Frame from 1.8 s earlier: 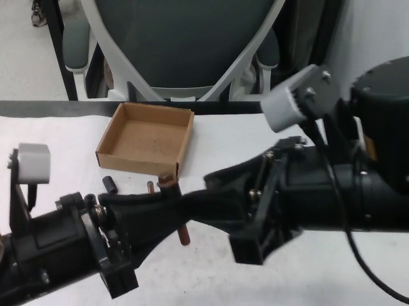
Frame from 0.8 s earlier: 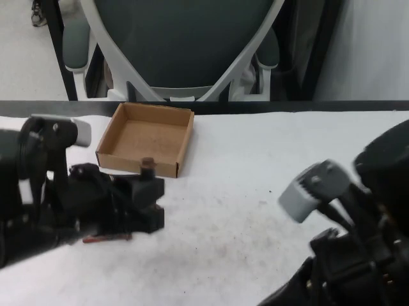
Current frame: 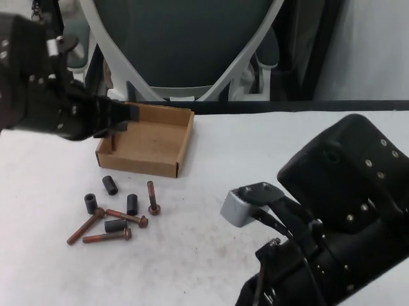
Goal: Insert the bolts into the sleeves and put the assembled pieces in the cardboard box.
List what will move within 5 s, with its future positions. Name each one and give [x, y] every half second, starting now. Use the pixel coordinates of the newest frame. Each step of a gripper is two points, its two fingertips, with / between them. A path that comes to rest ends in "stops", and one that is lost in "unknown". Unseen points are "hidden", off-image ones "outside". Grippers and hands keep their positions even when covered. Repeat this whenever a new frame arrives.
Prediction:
rusty bolt: [114, 127] [127, 126] [132, 143] [121, 142] [142, 151] stops
rusty bolt: [153, 198] [153, 198] [153, 198] [153, 198] [153, 198] [153, 198] [153, 198] [162, 198] [171, 197] [178, 196] [178, 196]
left gripper: [109, 122]/[123, 124] [120, 124]/[134, 126] [123, 146]/[137, 148] [112, 142]/[127, 143] [104, 142]/[138, 142] [89, 116]/[123, 115] [69, 115]/[104, 110] [69, 141]/[97, 139] [70, 168]/[89, 168] [66, 188]/[80, 191] [49, 178]/[68, 184]
right gripper: [217, 305]/[222, 305] [226, 292]/[225, 282] [199, 255]/[199, 245] [180, 244]/[180, 234] [166, 226]/[166, 218] [165, 221]/[164, 212] [151, 198]/[149, 189] [159, 198]/[156, 189] [167, 197]/[164, 189] [175, 187]/[171, 180] [181, 173]/[176, 166]

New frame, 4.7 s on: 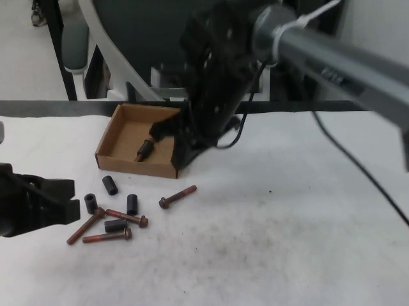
black sleeve: [91, 203] [91, 203] [91, 203] [91, 203] [89, 207] [81, 221] stops
left gripper: [58, 187]/[73, 189] [43, 172]/[65, 180] [24, 185]/[52, 189] [51, 177]/[79, 182] [66, 185]/[93, 191] [55, 193]/[82, 201] [40, 176]/[67, 182] [50, 189]/[76, 186] [55, 189]/[81, 186] [60, 198]/[87, 198] [66, 211]/[91, 213]
right gripper: [178, 168]/[174, 161] [183, 177]/[176, 170] [190, 194]/[182, 189] [224, 250]/[215, 244] [234, 268]/[225, 263] [224, 255]/[214, 247] [221, 229]/[200, 216] [208, 206]/[182, 189] [208, 217]/[181, 199] [207, 221]/[182, 203] [204, 218]/[180, 200]

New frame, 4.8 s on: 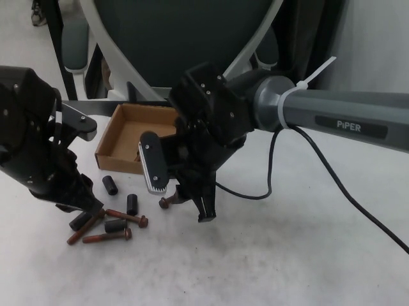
rusty bolt: [178, 196] [178, 196] [178, 198] [178, 201] [180, 205] [180, 207] [182, 210] [186, 212] [194, 213] [202, 202] [210, 188]
black sleeve: [81, 221] [81, 221] [81, 221] [81, 221] hidden hidden hidden hidden [102, 198] [95, 204] [86, 212]
rusty bolt: [86, 226] [86, 226] [86, 226] [85, 226] [83, 223] [84, 219] [86, 215] [92, 217] [111, 213] [121, 219] [130, 227]
rusty bolt: [107, 237] [107, 237] [107, 237] [107, 237] [107, 237] [107, 237] [107, 237] [108, 238] [108, 242] [108, 244] [107, 245]
black sleeve: [116, 226] [116, 226] [116, 226] [116, 226] [116, 226] [116, 226] [116, 226] [116, 227] [117, 230] [117, 233] [117, 236]
left gripper: [65, 207]/[91, 209] [67, 216]/[91, 219] [69, 222]/[91, 226] [68, 224]/[88, 229] [65, 225]/[82, 231] [67, 219]/[84, 225] [69, 214]/[86, 221] [67, 206]/[84, 211] [65, 180]/[81, 181] [64, 181]/[80, 186] [64, 190]/[79, 200]
right gripper: [204, 217]/[180, 198] [203, 219]/[179, 203] [201, 222]/[178, 209] [195, 221]/[175, 214] [185, 216]/[173, 212] [179, 215]/[173, 208] [179, 217]/[174, 208] [181, 218]/[176, 209] [186, 217]/[181, 207] [192, 206]/[186, 197] [197, 193]/[192, 184]

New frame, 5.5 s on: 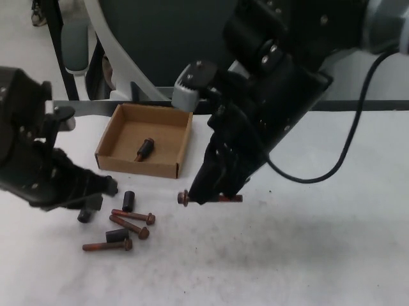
rusty bolt: [210, 198] [209, 197] [209, 195] [210, 205] [213, 217] [218, 236] [225, 258] [230, 277] [229, 278] [229, 278] [228, 282]
black sleeve: [86, 212] [86, 212] [86, 212] [85, 212] [85, 212] hidden hidden hidden hidden [38, 247] [42, 259]
left gripper: [72, 204]/[98, 206] [72, 204]/[98, 206] [72, 204]/[99, 206] [73, 207]/[96, 208] [75, 210]/[93, 211] [71, 200]/[85, 201] [62, 181]/[75, 184] [53, 172]/[66, 178] [44, 201]/[61, 215] [36, 231]/[55, 251] [38, 247]/[58, 269]
right gripper: [199, 203]/[192, 193] [198, 202]/[191, 191] [196, 200]/[191, 189] [199, 209]/[193, 198] [201, 221]/[196, 210] [216, 235]/[208, 222] [239, 251]/[224, 235] [254, 266]/[235, 247] [237, 278]/[224, 261] [219, 289]/[213, 274] [214, 289]/[209, 277]

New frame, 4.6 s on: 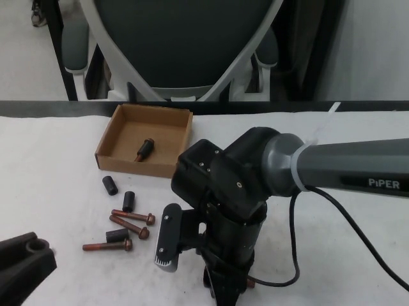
rusty bolt: [229, 279] [228, 283] [210, 253] [220, 193] [225, 197] [220, 202] [215, 209] [213, 211] [214, 212] [215, 212] [214, 206]
black sleeve: [38, 247] [43, 261] [75, 299] [112, 264] [176, 281] [184, 248] [203, 252] [213, 256] [214, 252] [215, 253] [211, 228]
left gripper: [34, 237]/[54, 258] [39, 250]/[59, 272] [74, 286]/[81, 305] [113, 253]/[123, 276] [177, 268]/[184, 292] [185, 237]/[193, 259] [202, 240]/[212, 263] [212, 242]/[222, 267] [213, 238]/[224, 263] [214, 238]/[225, 264] [211, 215]/[222, 237]
right gripper: [216, 291]/[210, 277] [214, 288]/[209, 277] [198, 253]/[196, 238] [206, 190]/[210, 178] [213, 191]/[216, 177] [208, 196]/[211, 181] [202, 202]/[206, 187] [199, 205]/[203, 189] [200, 206]/[204, 191] [201, 208]/[204, 192] [202, 201]/[205, 186]

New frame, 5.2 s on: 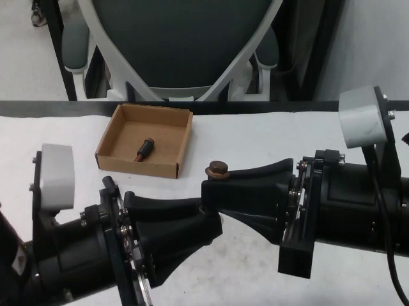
rusty bolt: [144, 151] [144, 151] hidden [144, 151] [144, 151] [144, 151] [136, 154] stops
rusty bolt: [213, 203] [190, 197] [137, 152] [131, 145] [129, 130] [124, 133] [119, 144] [132, 154] [142, 159] stops
black sleeve: [210, 216] [192, 186] [137, 138] [133, 134] hidden hidden hidden [145, 156] stops
cardboard box: [144, 141] [144, 141] [144, 141] [144, 141] [144, 141] [144, 141] [140, 144] [137, 146] stops
left gripper: [209, 204]/[221, 223] [189, 175]/[203, 189] [140, 133]/[153, 142] [127, 132]/[141, 137] [122, 124]/[136, 125] [116, 131]/[129, 133] [109, 146]/[122, 146] [100, 141]/[123, 139] [90, 124]/[115, 123] [84, 103]/[101, 106] [77, 83]/[87, 90]
right gripper: [202, 198]/[206, 183] [197, 205]/[210, 180] [213, 238]/[217, 223] [211, 265]/[212, 252] [202, 258]/[200, 247] [177, 227]/[173, 218] [156, 214]/[151, 206] [145, 211]/[140, 202] [140, 216]/[135, 207] [139, 226]/[132, 217] [139, 237]/[130, 228]

